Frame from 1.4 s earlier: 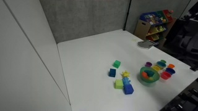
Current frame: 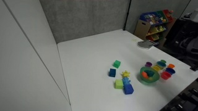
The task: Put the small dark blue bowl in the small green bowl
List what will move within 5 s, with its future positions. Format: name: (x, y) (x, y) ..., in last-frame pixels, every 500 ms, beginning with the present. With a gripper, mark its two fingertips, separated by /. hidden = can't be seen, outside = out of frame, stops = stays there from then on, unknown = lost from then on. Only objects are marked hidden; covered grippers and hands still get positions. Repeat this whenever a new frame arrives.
small dark blue bowl: (170, 72) (170, 72) (170, 72) (170, 72) (170, 72) (170, 72) (170, 71) (170, 69) (171, 67) (169, 65) (167, 63)
gripper: (187, 45)/(177, 47) (187, 58)/(177, 59) (187, 65)/(176, 66) (188, 69)/(177, 70) (186, 70)/(175, 71) (181, 69)/(171, 70) (176, 70)/(170, 70) (173, 70)/(172, 70) (175, 69)/(173, 69) (176, 62)/(175, 62) (171, 58)/(170, 58)

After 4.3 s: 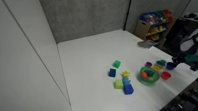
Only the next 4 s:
small dark blue bowl: (171, 66) (168, 64) (165, 62) (162, 60) (162, 61) (161, 63) stops
gripper: (176, 65)/(175, 65) (174, 59)/(172, 59) (168, 58)/(167, 58) (167, 60)/(165, 59) (166, 61)/(165, 61) (168, 62)/(164, 62) (169, 58)/(161, 58) (173, 51)/(165, 52) (186, 40)/(178, 44)

